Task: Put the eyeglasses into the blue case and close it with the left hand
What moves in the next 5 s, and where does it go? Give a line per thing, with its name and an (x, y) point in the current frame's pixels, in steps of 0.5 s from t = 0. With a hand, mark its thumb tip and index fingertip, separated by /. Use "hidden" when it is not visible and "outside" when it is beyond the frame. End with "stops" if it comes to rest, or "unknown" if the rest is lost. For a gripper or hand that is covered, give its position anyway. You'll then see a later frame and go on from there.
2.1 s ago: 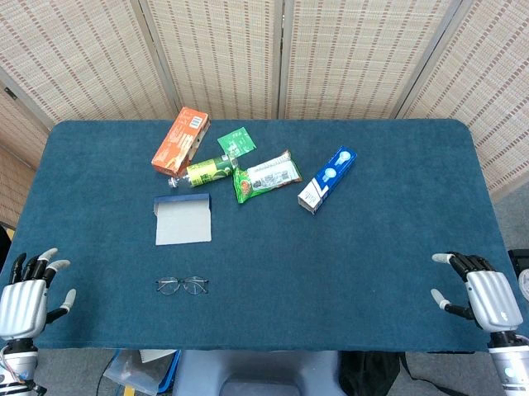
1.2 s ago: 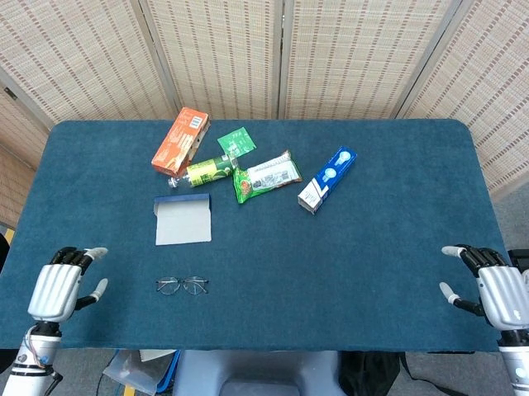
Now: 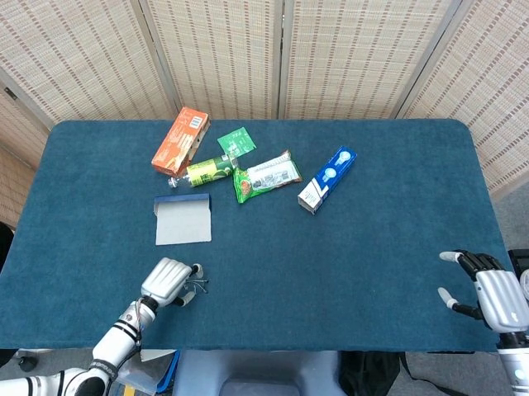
thin-framed eyeglasses: (182, 285) (179, 287) (179, 290) (178, 290) (176, 291) (174, 291) (172, 283) (180, 252) (184, 227) (182, 214) (181, 211)
left robot hand: (194, 293)/(199, 276) (184, 292)/(188, 276) (182, 292)/(185, 278) (181, 293)/(182, 282) (179, 291)/(179, 284) (175, 290)/(175, 285) (172, 284)/(172, 278) (182, 252)/(181, 246) (187, 228)/(186, 222) (182, 215)/(182, 209) (182, 211)/(182, 206)
right robot hand: (440, 290)/(441, 256) (441, 290)/(442, 257) (443, 291)/(444, 258) (443, 291)/(445, 258) (445, 292)/(446, 259) (445, 293)/(446, 259) (446, 293)/(447, 259) (447, 294)/(448, 260) (449, 296)/(450, 262) (451, 297)/(453, 263) (452, 297)/(454, 263)

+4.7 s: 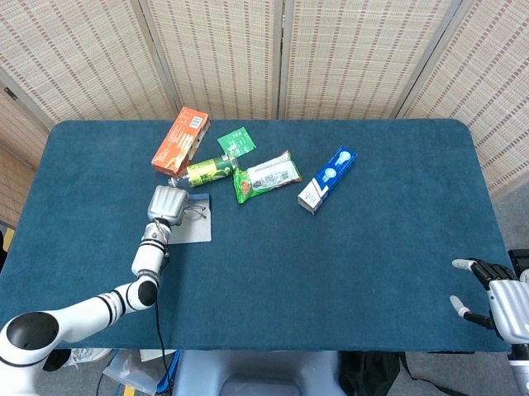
thin-framed eyeglasses: (181, 212) (181, 210) (181, 210) (182, 210) (182, 210) (181, 212) (177, 220) (174, 233) (176, 245) stops
blue folding glasses case: (183, 219) (183, 219) (183, 219) (183, 219) (183, 219) (182, 221) (178, 229) (176, 242) (176, 253) stops
left robot hand: (182, 213)/(182, 207) (182, 210)/(183, 205) (180, 209)/(180, 203) (179, 208)/(179, 201) (184, 207)/(183, 200) (188, 208)/(186, 202) (182, 217)/(181, 209) (174, 230)/(174, 219) (176, 237)/(176, 223) (172, 251)/(182, 213) (166, 265)/(181, 222)

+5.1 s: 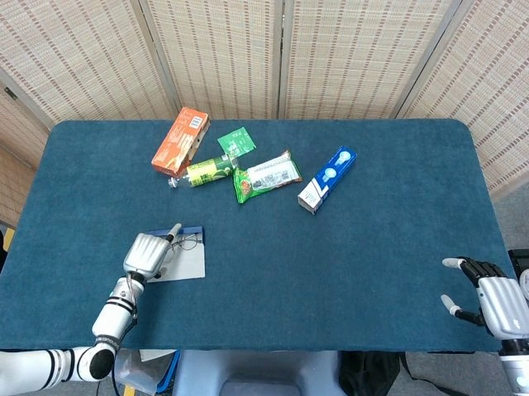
left robot hand: (165, 268)/(180, 224) (164, 265)/(178, 221) (160, 259)/(172, 215) (161, 252)/(170, 208) (168, 248)/(176, 204) (181, 245)/(187, 202) (181, 243)/(186, 200) (180, 253)/(187, 208) (194, 273)/(205, 228) (200, 279)/(212, 234) (199, 278)/(209, 234)

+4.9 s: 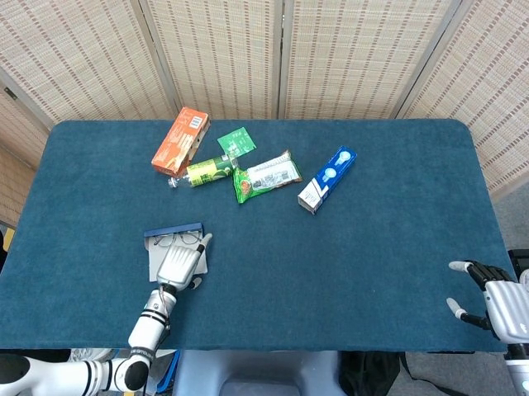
thin-framed eyeglasses: (178, 239) (177, 238) (171, 237) (166, 232) (163, 226) (163, 225) (163, 224) (162, 225) (159, 230) (150, 247) (145, 249)
blue folding glasses case: (176, 252) (175, 251) (170, 249) (165, 242) (160, 235) (160, 231) (160, 229) (159, 229) (156, 233) (147, 249) (143, 249)
left robot hand: (200, 279)/(211, 234) (197, 276)/(203, 231) (192, 273)/(198, 228) (183, 266)/(186, 225) (176, 255)/(174, 222) (165, 250)/(163, 227) (159, 247)/(156, 231) (156, 246)/(154, 234) (149, 250)/(147, 237) (131, 263)/(134, 248) (128, 258)/(133, 242)
right robot hand: (448, 299)/(450, 265) (447, 299)/(449, 265) (447, 299)/(449, 265) (446, 299)/(447, 264) (446, 299)/(447, 264) (445, 298)/(446, 264) (444, 298)/(445, 263) (444, 299)/(446, 264) (443, 299)/(444, 264) (438, 299)/(439, 264) (436, 300)/(437, 264)

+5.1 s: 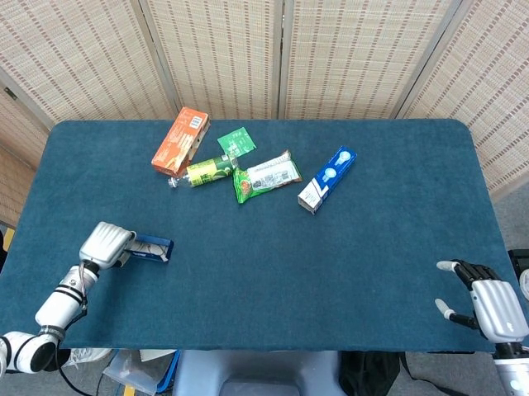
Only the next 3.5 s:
left robot hand: (129, 253)/(133, 238) (127, 240)/(131, 225) (125, 233)/(130, 209) (128, 240)/(136, 208) (132, 252)/(142, 221) (136, 249)/(141, 223) (138, 248)/(143, 206) (117, 248)/(109, 201)
right robot hand: (437, 300)/(438, 265) (439, 301)/(440, 266) (441, 303)/(442, 267) (442, 302)/(444, 267) (445, 304)/(447, 268) (446, 304)/(449, 269) (447, 302)/(449, 267) (452, 298)/(455, 262)

